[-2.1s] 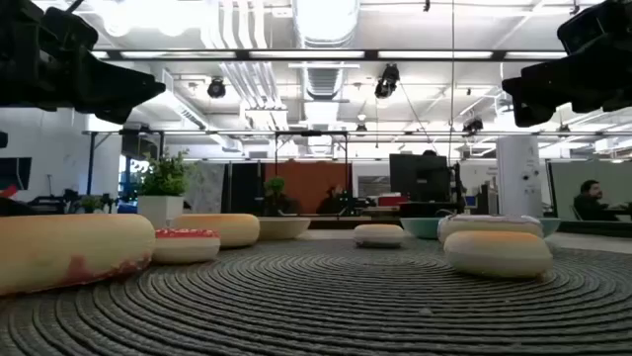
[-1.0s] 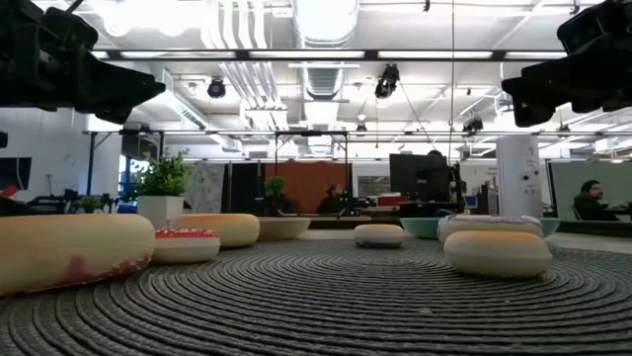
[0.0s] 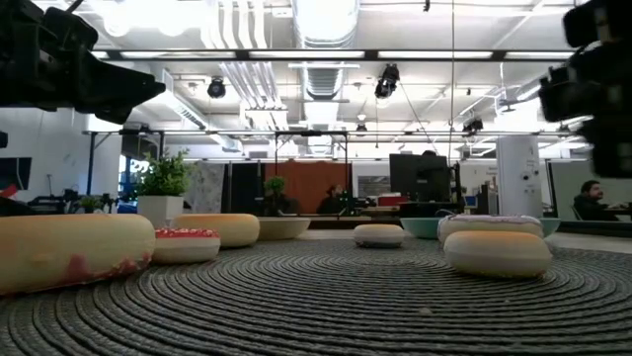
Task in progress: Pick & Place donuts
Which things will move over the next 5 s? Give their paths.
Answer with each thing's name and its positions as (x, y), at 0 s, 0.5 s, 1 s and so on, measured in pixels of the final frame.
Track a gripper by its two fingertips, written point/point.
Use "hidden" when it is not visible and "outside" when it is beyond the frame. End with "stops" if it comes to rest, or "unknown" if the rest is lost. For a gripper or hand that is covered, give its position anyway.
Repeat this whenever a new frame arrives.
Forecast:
small pink-iced donut: hidden hidden hidden hidden hidden hidden hidden hidden (495, 186) (503, 220) (503, 204)
robot's right gripper: (577, 110)/(584, 135) outside outside outside outside outside outside (524, 97)/(524, 97) (489, 185)/(489, 185) (508, 218)/(509, 218) (502, 197)/(503, 197)

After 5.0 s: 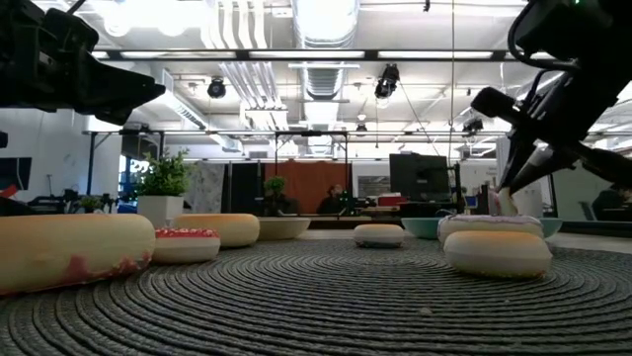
small pink-iced donut: (503, 204) (456, 215) hidden hidden hidden (440, 202) (444, 154) (390, 66) (356, 30) (354, 20) hidden
robot's left gripper: (161, 101)/(154, 97) (161, 101)/(154, 97) (161, 101)/(154, 97) (161, 101)/(154, 97) (161, 102)/(154, 97) (161, 102)/(154, 97) (161, 102)/(154, 97) (163, 87)/(156, 82) (171, 126)/(174, 109) (179, 63)/(176, 46) (235, 40)/(235, 22)
robot's right gripper: (502, 197)/(503, 197) (472, 192)/(489, 203) (462, 191)/(481, 201) (447, 224)/(466, 227) (438, 229)/(448, 232) (460, 184)/(460, 184) (452, 165)/(452, 165) (395, 51)/(395, 51) (358, 26)/(358, 26) (354, 13)/(354, 13) outside

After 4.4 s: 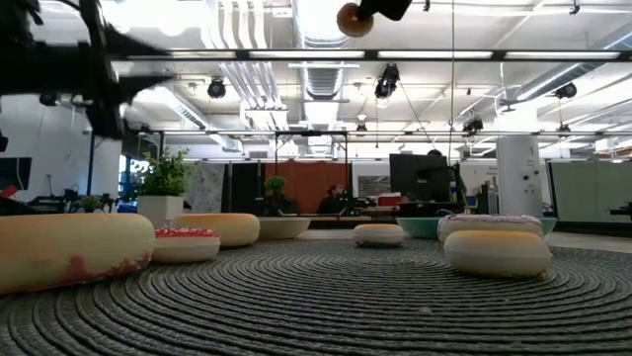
robot's left gripper: (178, 83)/(177, 66) (220, 56)/(221, 39) outside outside outside outside outside outside outside outside outside
robot's right gripper: (359, 17)/(359, 17) outside outside outside outside outside outside outside outside outside outside

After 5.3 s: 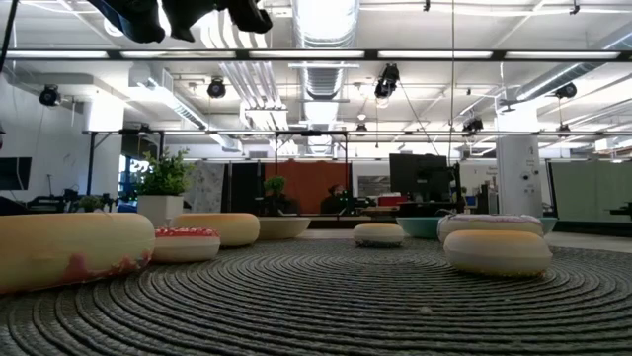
small pink-iced donut: hidden (312, 40) (364, 119) (409, 182) (426, 213) hidden hidden hidden hidden hidden hidden
robot's left gripper: outside (309, 47)/(309, 47) (351, 133)/(351, 133) (400, 198)/(400, 198) (418, 208)/(421, 206) (405, 202)/(417, 194) (355, 142)/(363, 128) (271, 109)/(275, 90) (247, 108)/(249, 88) (235, 118)/(237, 98) (216, 128)/(217, 109)
robot's right gripper: outside outside outside outside outside outside outside outside (407, 55)/(425, 68) (421, 164)/(425, 169) (383, 198)/(379, 194)

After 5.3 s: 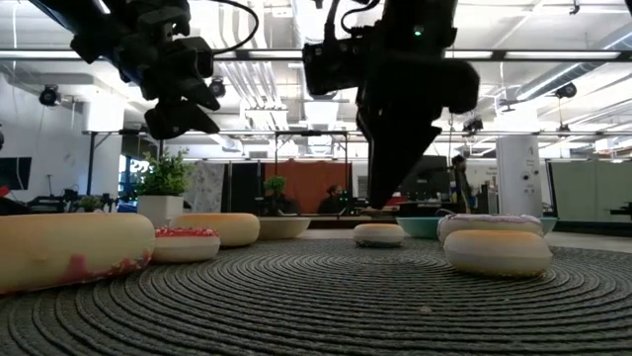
small blue-iced donut: (379, 235) (379, 235) (379, 234) (368, 193) (330, 24) (340, 1) (334, 0) (340, 8) (342, 13) (342, 17) (342, 22)
gray woven placemat: (383, 259) (383, 259) (377, 262) (371, 265) stops
robot's left gripper: (217, 127)/(218, 109) (217, 127)/(219, 109) (218, 128)/(220, 111) (218, 128)/(220, 111) (251, 43)/(240, 21) (276, 23)/(278, 15) (313, 44)/(321, 41) (325, 33)/(332, 28) (333, 28)/(341, 24) (334, 23)/(342, 19) (340, 24)/(341, 24)
robot's right gripper: (375, 211)/(373, 206) (374, 226)/(372, 220) (385, 243)/(384, 238) (371, 208)/(371, 208) outside (350, 2)/(350, 2) outside (342, 1)/(342, 1) (343, 7)/(343, 8) (344, 13)/(344, 13) (346, 17)/(346, 19)

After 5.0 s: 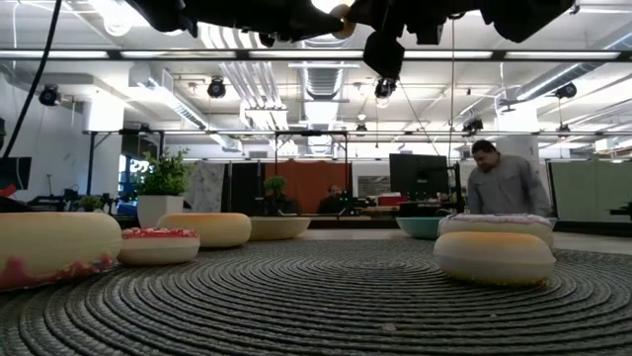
small blue-iced donut: (342, 22) (355, 54) (415, 133) (451, 188) (460, 206) hidden hidden hidden hidden hidden hidden
robot's left gripper: (340, 24)/(341, 24) (346, 57)/(346, 57) (409, 139)/(409, 139) (443, 198)/(443, 198) (446, 213)/(447, 216) (434, 217)/(435, 226) (402, 186)/(403, 190) (283, 150)/(283, 146) (125, 191)/(124, 188) (94, 214)/(93, 209) (94, 235)/(92, 231)
robot's right gripper: (346, 17)/(346, 19) outside/(394, 12) outside outside outside outside outside outside (429, 7)/(442, 23) (426, 12)/(439, 27) (424, 18)/(436, 32)

